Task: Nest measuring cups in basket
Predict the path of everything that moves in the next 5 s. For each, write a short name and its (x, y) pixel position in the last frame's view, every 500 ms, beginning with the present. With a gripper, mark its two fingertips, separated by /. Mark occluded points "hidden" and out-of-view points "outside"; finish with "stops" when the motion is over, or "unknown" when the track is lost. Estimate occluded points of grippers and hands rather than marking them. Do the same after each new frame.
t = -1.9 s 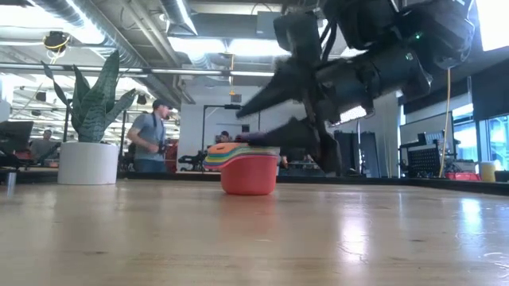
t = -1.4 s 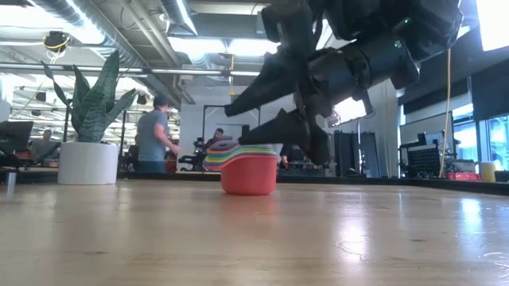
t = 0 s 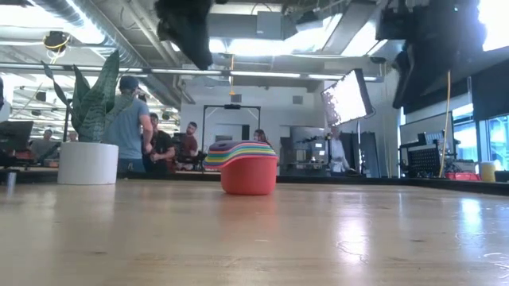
stack of colorful measuring cups: (246, 167) (246, 167) (246, 167) (246, 167) (246, 167) (246, 167) (248, 167) (251, 166) (255, 166) stops
robot's left gripper: (206, 70)/(208, 66) (233, 92)/(239, 88) (225, 109)/(234, 104) (244, 105)/(260, 97) (228, 113)/(253, 103) (218, 133)/(244, 127) (220, 136)/(245, 131) (224, 166)/(251, 163) (225, 163)/(253, 159) (232, 157)/(260, 153) (230, 146)/(258, 139)
robot's right gripper: (400, 105)/(393, 108) (402, 97)/(404, 91) (410, 82)/(412, 78) (422, 77)/(422, 76) (430, 78)/(425, 77) (436, 72)/(429, 73) (439, 72)/(431, 73) stops

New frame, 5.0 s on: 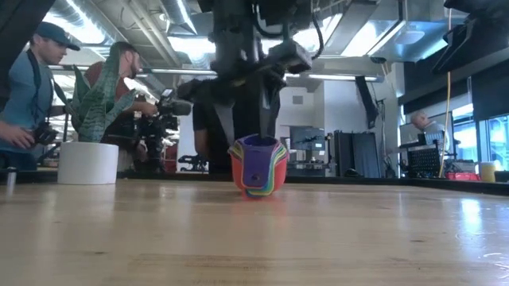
robot's left gripper: (230, 146)/(258, 139) (265, 96)/(288, 87) (253, 100)/(254, 100) (254, 132)/(254, 132) (259, 138)/(259, 138) (260, 137)/(260, 137) (303, 48)/(306, 47) outside outside outside outside
robot's right gripper: (441, 72)/(432, 74) (441, 72)/(432, 74) (440, 72)/(432, 74) (440, 72)/(432, 74) (440, 72)/(432, 74) (440, 72)/(432, 74) (441, 57)/(424, 61) (357, 29)/(344, 29) (309, 46)/(293, 46) (251, 69)/(235, 66) (250, 79)/(220, 65)

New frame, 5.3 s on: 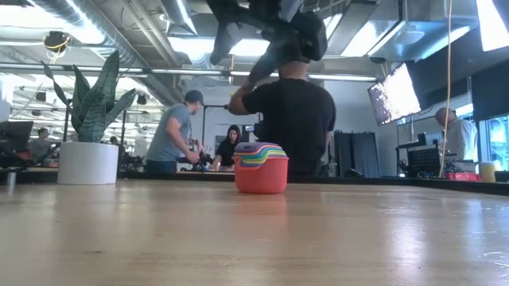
robot's right gripper: (249, 80)/(212, 64) (256, 93)/(221, 80) (265, 122)/(231, 108) (274, 134)/(233, 121) (277, 154)/(234, 141) (271, 172)/(229, 158) (267, 171)/(230, 159) (261, 171)/(227, 158) (256, 169)/(229, 159) (251, 168)/(231, 160) (251, 167)/(231, 160)

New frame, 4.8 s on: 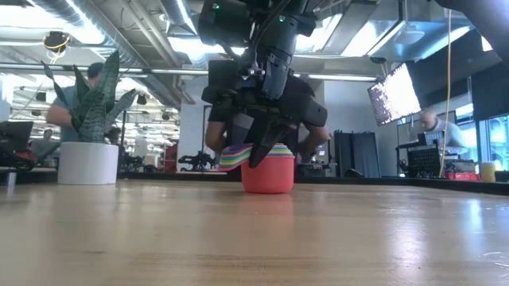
stack of colorful measuring cups: (263, 167) (270, 167) (276, 166) (278, 166) (282, 166) (286, 166) (288, 166) (293, 167) (294, 167) (299, 167) (306, 167)
robot's right gripper: (251, 168)/(231, 160) (250, 167)/(234, 161) (254, 168)/(236, 162) (254, 168)/(237, 162) (263, 167)/(252, 164) (257, 156)/(249, 154) (259, 156)/(255, 157) (266, 178)/(263, 177) (265, 176)/(262, 174) (266, 176)/(263, 175) (271, 176)/(268, 175)

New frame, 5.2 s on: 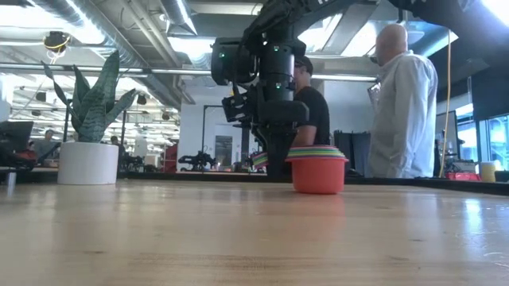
stack of colorful measuring cups: (309, 167) (319, 167) (329, 167) (341, 163) (338, 159) (334, 165) (327, 167) (330, 167) (337, 165) (355, 160) hidden
robot's right gripper: (274, 176)/(271, 175) (280, 176)/(275, 175) (301, 175)/(295, 174) (314, 161)/(306, 160) (310, 162)/(302, 162) (299, 173)/(289, 173) (296, 173)/(282, 173) (290, 173)/(285, 173) (300, 173)/(291, 173) (336, 168)/(323, 167) (356, 99)/(347, 103)

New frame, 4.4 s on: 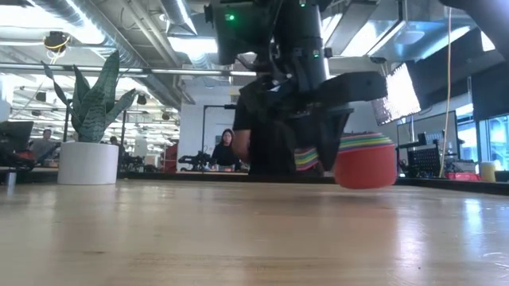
robot's left gripper: outside outside outside outside outside (272, 86)/(268, 85) (284, 82)/(283, 81) (282, 79)/(280, 79) (280, 78)/(279, 78) (276, 73)/(273, 72) (275, 72)/(272, 71)
robot's right gripper: (327, 170)/(314, 169) (349, 116)/(339, 118) (377, 32)/(373, 43) outside outside outside outside outside outside outside outside

